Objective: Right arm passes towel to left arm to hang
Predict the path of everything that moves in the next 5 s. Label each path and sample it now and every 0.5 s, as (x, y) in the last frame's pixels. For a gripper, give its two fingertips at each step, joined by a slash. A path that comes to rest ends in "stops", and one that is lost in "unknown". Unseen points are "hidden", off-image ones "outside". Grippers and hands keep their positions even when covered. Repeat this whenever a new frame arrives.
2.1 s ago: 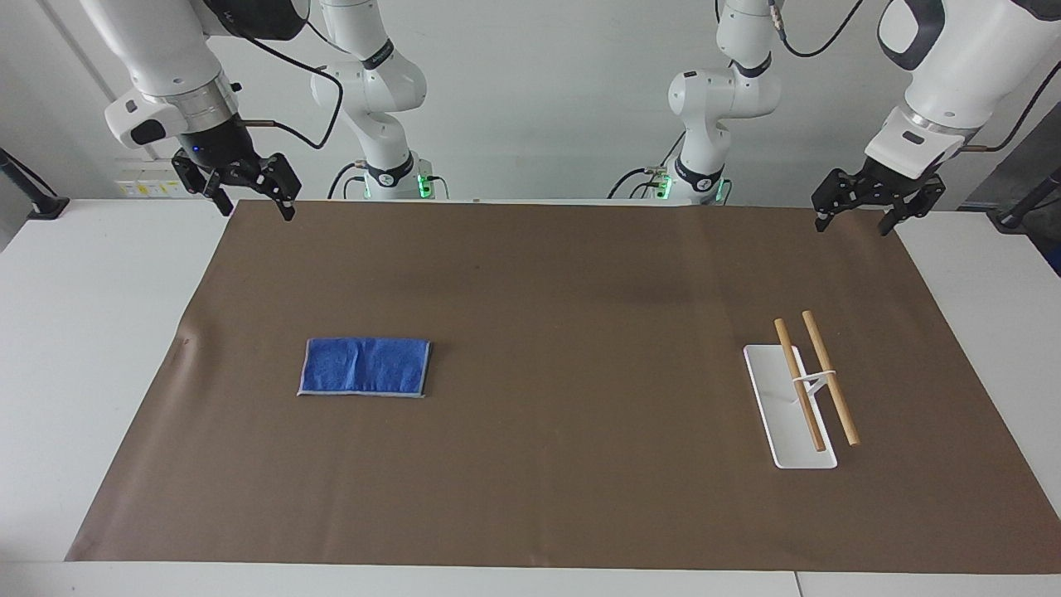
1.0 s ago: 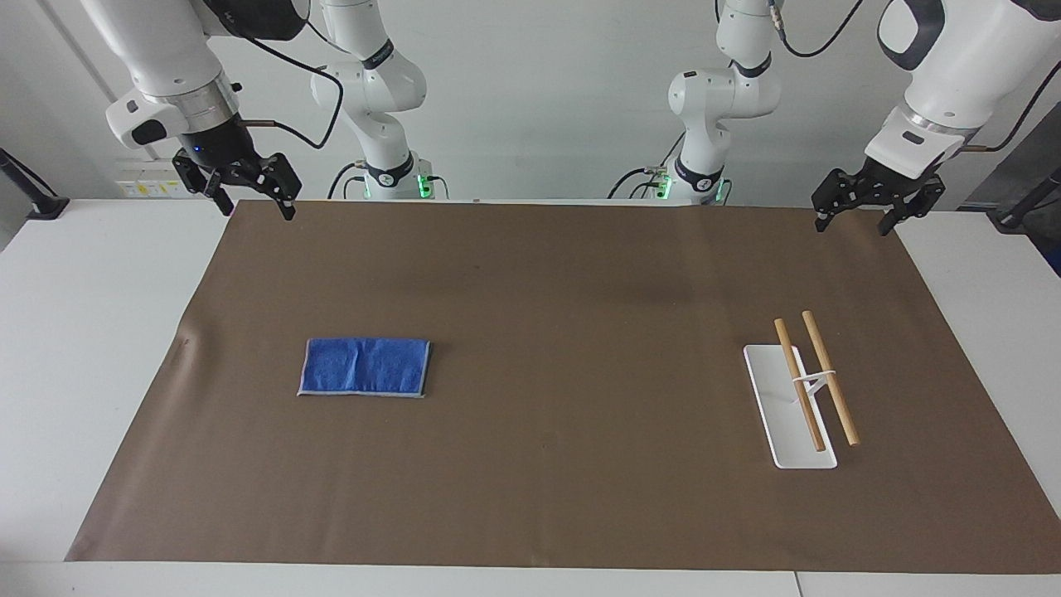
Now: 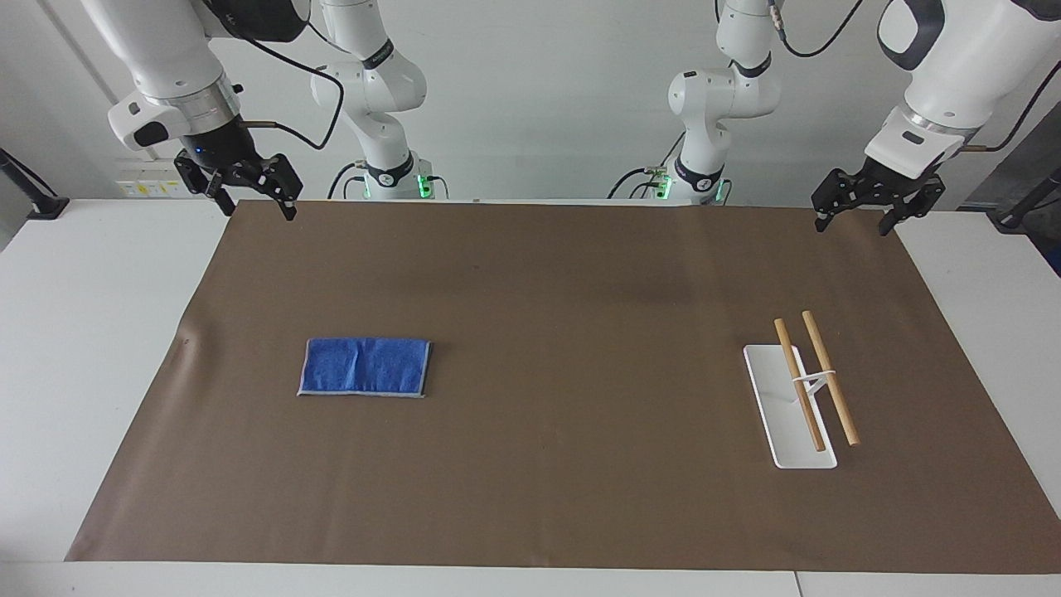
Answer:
blue towel: (365, 366) (365, 366) (365, 366) (365, 366) (365, 366) (365, 366) (365, 368) (372, 371) (421, 356) (511, 319) (570, 283)
robot's left gripper: (823, 227)/(881, 230) (823, 227)/(881, 230) (823, 227)/(881, 230) (823, 227)/(881, 230) (823, 227)/(881, 230) (823, 227)/(881, 230) (823, 227)/(881, 230) (823, 227)/(881, 230) (823, 227)/(882, 230) (819, 230)/(876, 234) (780, 249)/(817, 249)
robot's right gripper: (232, 212)/(289, 216) (233, 212)/(290, 216) (253, 253)/(309, 256) (285, 326)/(336, 328) (324, 362)/(371, 360) (331, 365)/(376, 363) (344, 367)/(365, 366) (363, 361)/(365, 361) (410, 341)/(412, 341) (508, 300)/(510, 299) (576, 255)/(577, 254)

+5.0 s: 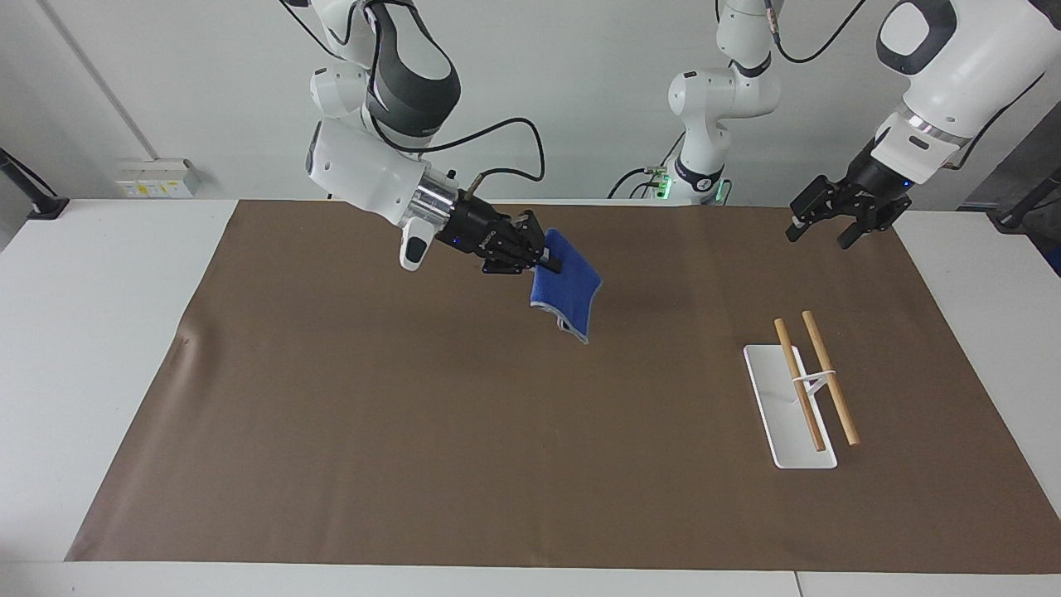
blue towel: (567, 285) (618, 242) (629, 238) (631, 240) (628, 240) (625, 240) (625, 244) (640, 262) (669, 287) (703, 306) (739, 325)
robot's left gripper: (781, 248)/(820, 248) (744, 270)/(752, 250) (727, 278)/(707, 244) (687, 269)/(666, 230) (655, 257)/(639, 220) (648, 252)/(643, 240) (650, 248)/(650, 247) (670, 256)/(669, 255) (684, 264)/(684, 264) (736, 288)/(736, 288) (786, 336)/(787, 336)
robot's right gripper: (574, 256)/(575, 255) (616, 224)/(616, 222) (624, 226)/(625, 225) (624, 226)/(625, 225) (624, 227)/(624, 226) (623, 228)/(624, 226) (622, 229)/(623, 228) (588, 268)/(605, 249) (495, 325)/(541, 299) (392, 348)/(445, 334) (341, 301)/(396, 298)

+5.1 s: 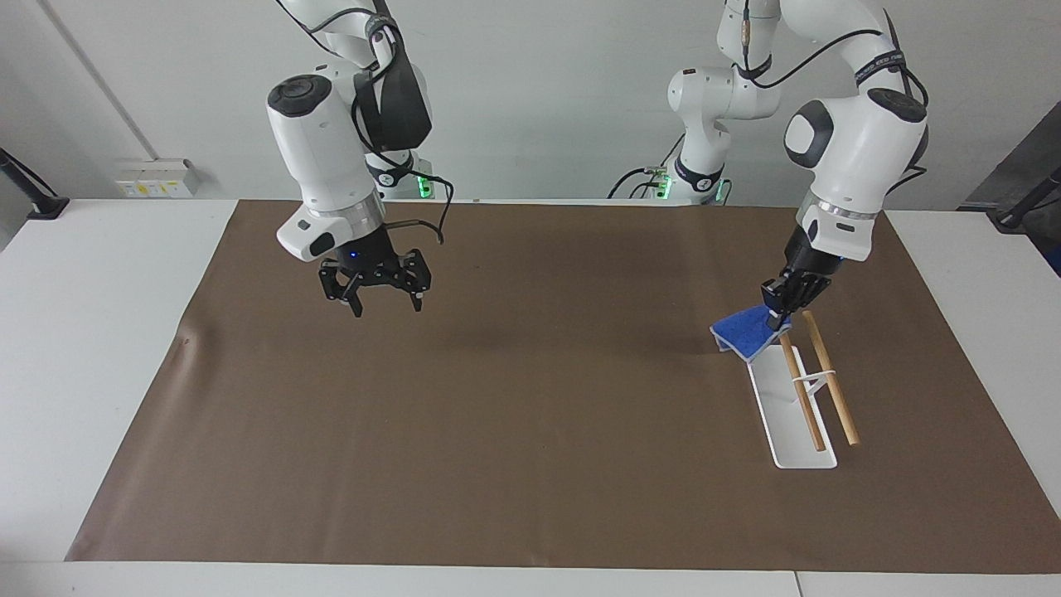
blue towel: (749, 330) (797, 358) (821, 363) (837, 366) (841, 366) (829, 371) (809, 378) stops
robot's left gripper: (803, 344)/(804, 343) (842, 352)/(842, 351) (879, 358)/(879, 358) (909, 360)/(909, 359) (912, 361)/(911, 360) (925, 365)/(913, 345) (922, 355)/(906, 329) (853, 307)/(853, 286) (763, 281)/(781, 264) (755, 269)/(802, 271) (782, 249)/(838, 263)
robot's right gripper: (317, 286)/(372, 285) (247, 232)/(304, 238) (222, 207)/(279, 213) (228, 200)/(284, 205) (229, 200)/(286, 205) (232, 201)/(288, 205) stops

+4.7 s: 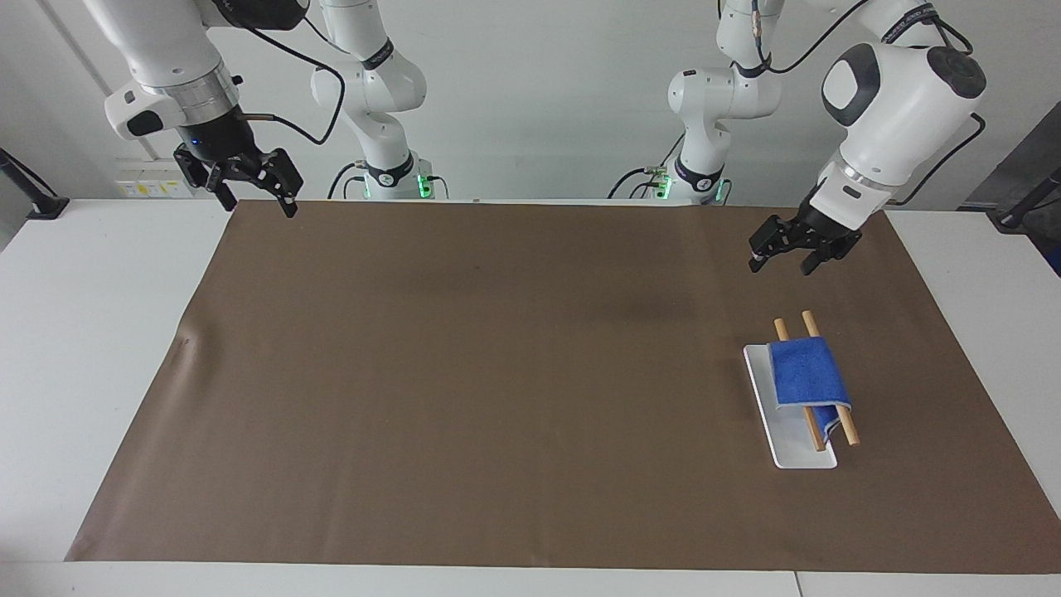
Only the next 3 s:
robot's left gripper: (767, 263)/(819, 272) (788, 238)/(845, 252) (805, 220)/(864, 229) (805, 217)/(862, 219) (814, 210)/(871, 209) stops

